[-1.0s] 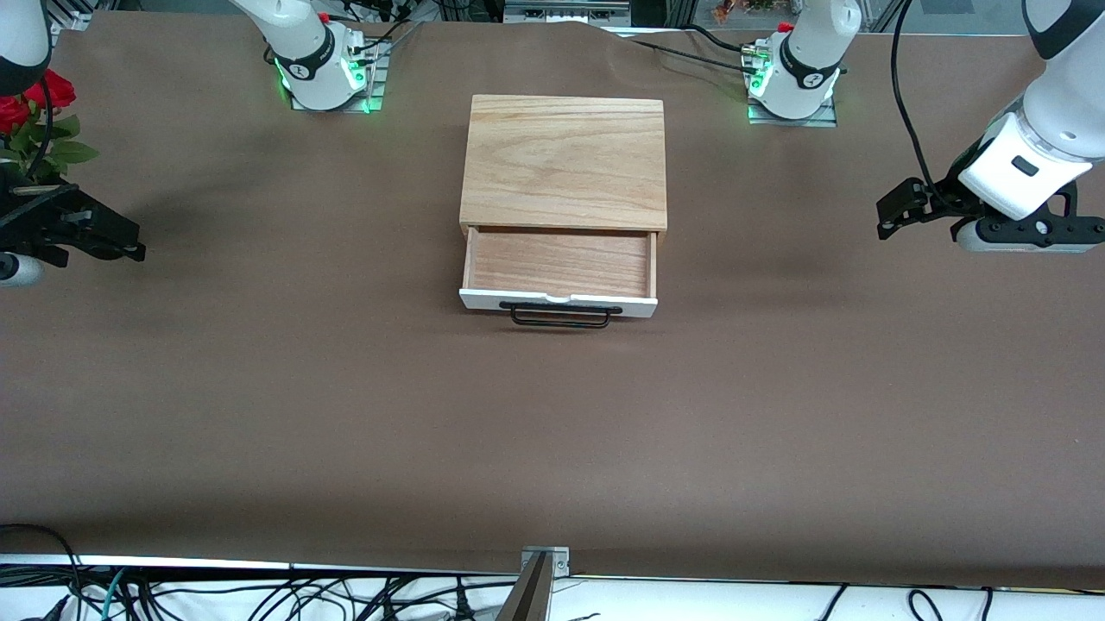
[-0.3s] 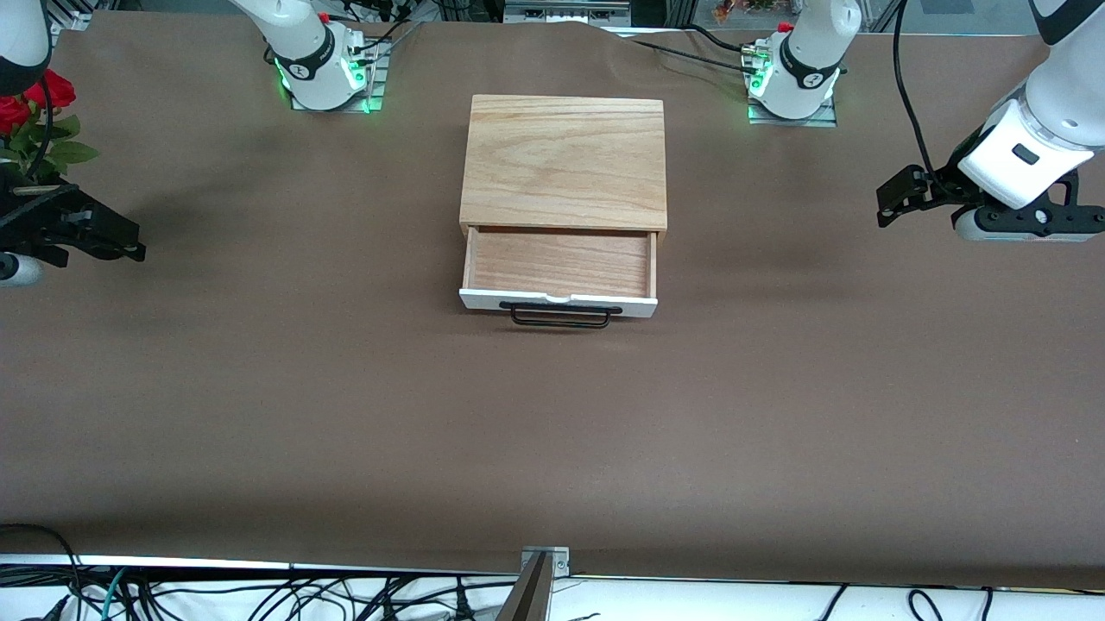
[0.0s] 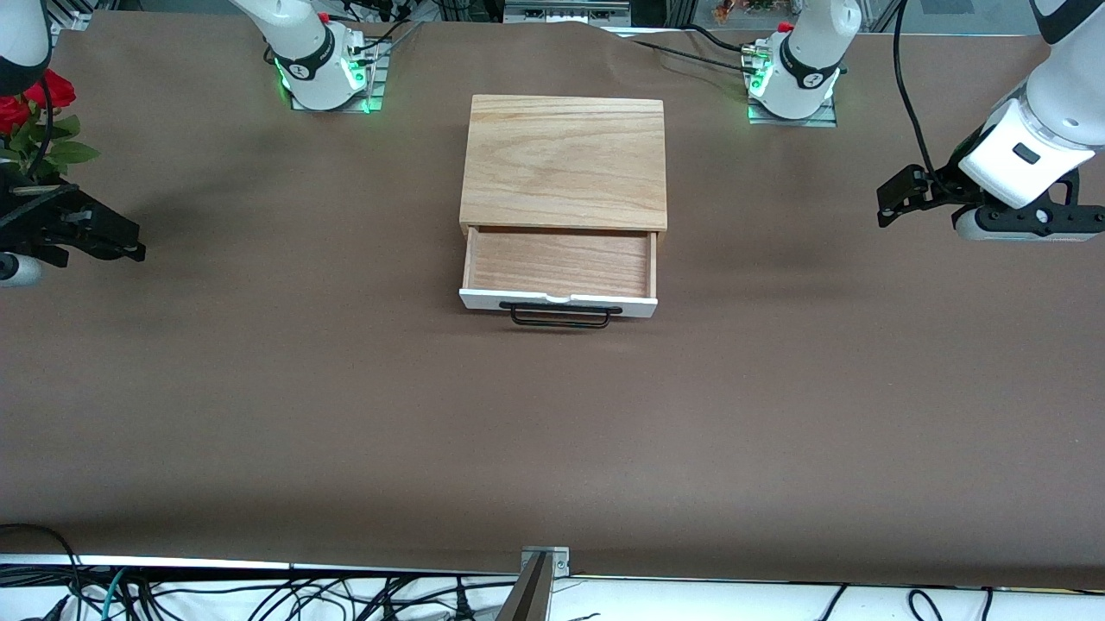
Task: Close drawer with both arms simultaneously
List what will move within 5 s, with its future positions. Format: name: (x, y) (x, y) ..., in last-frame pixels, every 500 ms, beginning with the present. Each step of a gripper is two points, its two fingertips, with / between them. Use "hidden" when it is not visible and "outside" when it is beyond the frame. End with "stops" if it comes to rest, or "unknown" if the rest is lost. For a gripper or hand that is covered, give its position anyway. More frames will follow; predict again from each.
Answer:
robot's left gripper: (880, 221)/(949, 222) (880, 220)/(949, 222) (881, 221)/(949, 223) (881, 222)/(949, 223) (879, 220)/(947, 221) (820, 220)/(883, 227) (706, 265)/(754, 275) (626, 307)/(671, 318) (599, 304)/(642, 314) (596, 305)/(639, 316) (585, 308)/(628, 319)
robot's right gripper: (69, 261)/(140, 256) (69, 261)/(140, 256) (69, 261)/(140, 256) (69, 261)/(140, 256) (73, 262)/(143, 257) (191, 315)/(251, 301) (322, 362)/(371, 346) (420, 368)/(465, 350) (461, 355)/(503, 335) (474, 339)/(515, 320) (482, 324)/(522, 305)

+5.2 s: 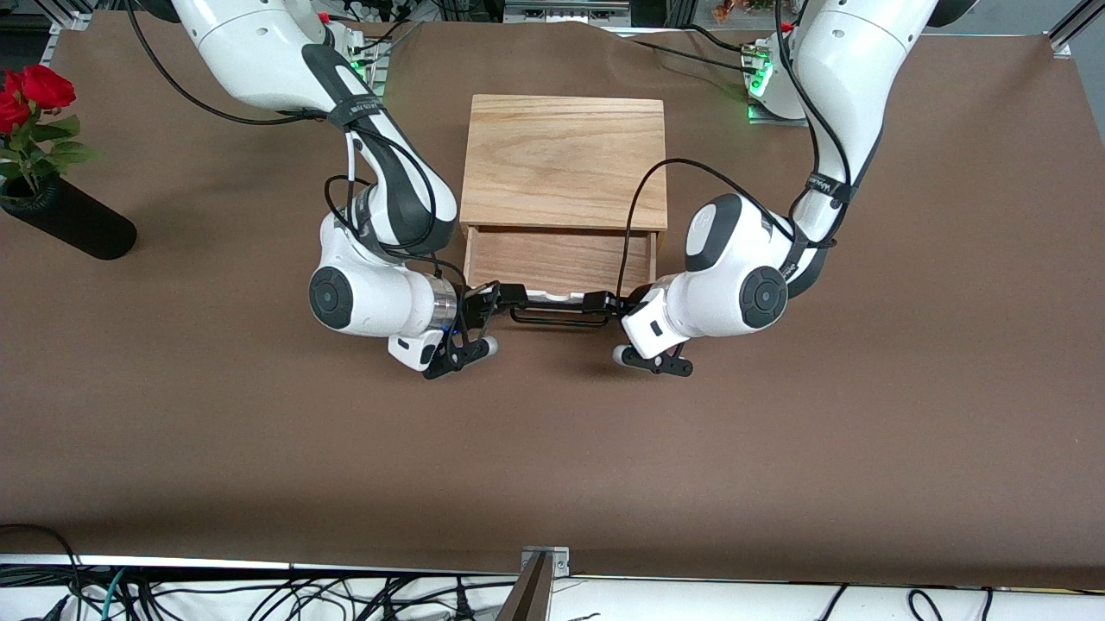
white-fronted wooden drawer: (559, 262) (560, 251) (561, 237) (562, 217) (563, 210) stops
robot's left gripper: (584, 307)/(626, 318) (580, 302)/(623, 313) (581, 276)/(624, 287) (586, 251)/(629, 264) (588, 241)/(630, 255) (588, 235)/(630, 248) (602, 226)/(645, 241) (701, 266)/(753, 280) (833, 268)/(903, 275) (886, 249)/(956, 245) (878, 245)/(947, 242)
robot's right gripper: (484, 322)/(524, 304) (487, 316)/(526, 297) (499, 298)/(538, 277) (498, 278)/(536, 257) (498, 266)/(535, 244) (501, 262)/(538, 240) (500, 274)/(538, 250) (413, 335)/(458, 314) (260, 367)/(311, 349) (136, 352)/(204, 336) (97, 304)/(176, 284)

